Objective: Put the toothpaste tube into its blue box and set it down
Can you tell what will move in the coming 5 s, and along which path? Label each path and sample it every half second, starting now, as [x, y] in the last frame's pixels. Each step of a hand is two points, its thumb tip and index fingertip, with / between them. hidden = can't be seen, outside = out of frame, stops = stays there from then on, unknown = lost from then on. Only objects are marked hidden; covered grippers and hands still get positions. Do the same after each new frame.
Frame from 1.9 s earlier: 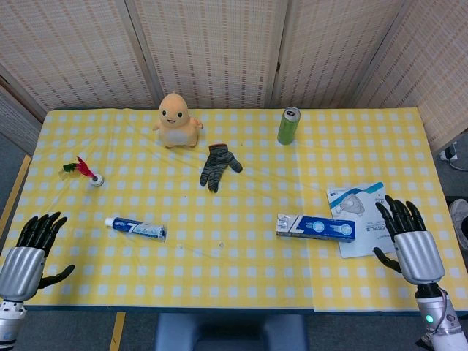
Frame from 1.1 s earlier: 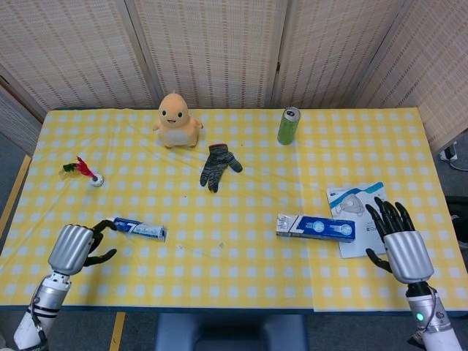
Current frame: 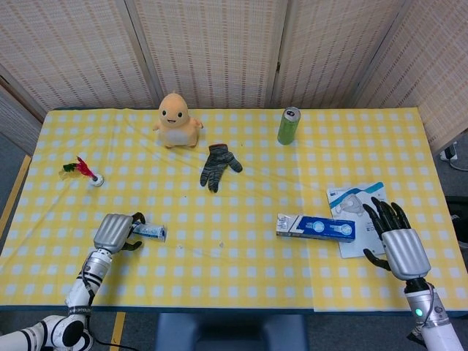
toothpaste tube: [136, 229] [136, 227] [135, 228] [143, 234] [147, 243] [143, 241] [140, 240] [140, 230] [148, 213] [157, 202] [158, 201]
blue toothpaste box: [316, 228] [316, 228] [316, 228] [316, 228] [316, 228] [316, 228] [311, 229] [287, 220] [268, 216] [246, 215] [225, 219]
left robot hand: [141, 243]/[144, 223] [146, 240]/[148, 223] [146, 236]/[146, 224] [150, 239]/[148, 226] [142, 252]/[144, 234] [137, 252]/[139, 232] [136, 249]/[136, 230] [136, 240]/[135, 219] [146, 223]/[142, 200] [155, 213]/[150, 190] [157, 211]/[151, 187]
right robot hand: [364, 249]/[363, 204] [363, 252]/[362, 206] [361, 253]/[359, 208] [342, 250]/[336, 207] [330, 241]/[321, 201] [317, 244]/[309, 214] [314, 241]/[309, 216] [288, 233]/[287, 208] [269, 229]/[268, 204] [247, 228]/[247, 202] [227, 233]/[226, 206]

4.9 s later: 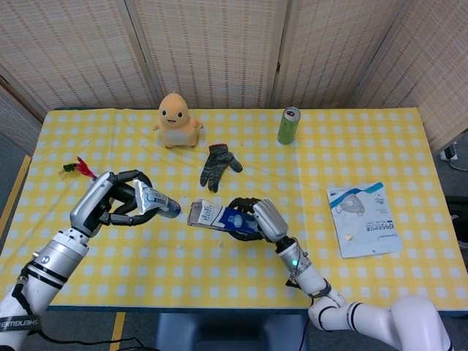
toothpaste tube: [157, 200] [161, 202] [161, 199] [157, 192] [149, 186] [143, 184] [148, 186] [156, 189] [157, 193] [166, 198] [179, 203]
blue toothpaste box: [228, 219] [213, 219] [200, 219] [196, 217] [196, 215] [193, 215] [190, 216] [188, 217] [193, 214] [196, 214] [198, 216]
left robot hand: [156, 211]/[151, 187] [160, 211]/[154, 187] [160, 210]/[154, 184] [157, 203]/[145, 171] [147, 195]/[131, 159] [141, 191]/[124, 155] [146, 192]/[130, 157] [154, 195]/[137, 160] [156, 200]/[144, 172] [162, 205]/[156, 175] [167, 210]/[163, 160]
right robot hand: [230, 233]/[229, 206] [214, 233]/[215, 205] [202, 234]/[204, 205] [198, 234]/[201, 204] [200, 232]/[203, 202] [197, 233]/[200, 201] [195, 234]/[198, 203] [192, 235]/[195, 203] [196, 232]/[201, 200] stops

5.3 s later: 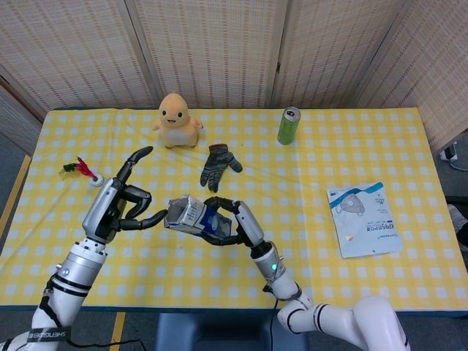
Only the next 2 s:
blue toothpaste box: [199, 217] [234, 214] [262, 223] [270, 228] [270, 232]
left robot hand: [166, 212]/[152, 148] [107, 203]/[101, 163] [83, 231]/[77, 188] [78, 240]/[70, 196] [76, 243]/[67, 198]
right robot hand: [201, 234]/[204, 203] [237, 227]/[237, 200] [266, 234]/[264, 209] [278, 239]/[272, 209] [285, 241]/[275, 204]

